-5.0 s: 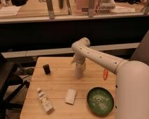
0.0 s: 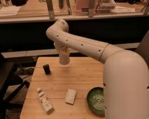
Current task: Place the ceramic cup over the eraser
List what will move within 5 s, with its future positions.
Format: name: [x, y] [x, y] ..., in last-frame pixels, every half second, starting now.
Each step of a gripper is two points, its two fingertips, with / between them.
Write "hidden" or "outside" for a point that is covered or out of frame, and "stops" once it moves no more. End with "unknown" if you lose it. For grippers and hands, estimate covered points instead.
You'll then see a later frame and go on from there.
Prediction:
white ceramic cup: [64, 58] [61, 58] [58, 59] [55, 59] [53, 60] [51, 60] [49, 61] [48, 62] [47, 63] [47, 64] [46, 66]
robot's right gripper: [65, 55]/[64, 54] [62, 55]/[61, 54] [59, 55]/[58, 54] [56, 56]/[55, 55] [54, 56]/[53, 56] [52, 57]/[51, 57] [49, 57]/[48, 56] [48, 58]/[46, 58] [47, 59]/[45, 59] [50, 61]/[43, 60] [47, 61]/[46, 61]

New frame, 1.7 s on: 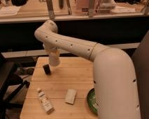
white ceramic cup: [54, 59] [52, 60] [50, 60] [49, 61] [48, 63] [47, 64] [46, 65] [46, 66] [47, 66] stops
robot's right gripper: [55, 56]/[54, 55] [53, 57]/[52, 56] [51, 57]/[50, 56] [49, 57]/[47, 57] [47, 59]/[46, 59] [48, 60]/[45, 59] [49, 61]/[44, 60] [48, 61]/[47, 61] [48, 62]/[47, 61] [49, 62]/[47, 62] [52, 62]/[45, 61]

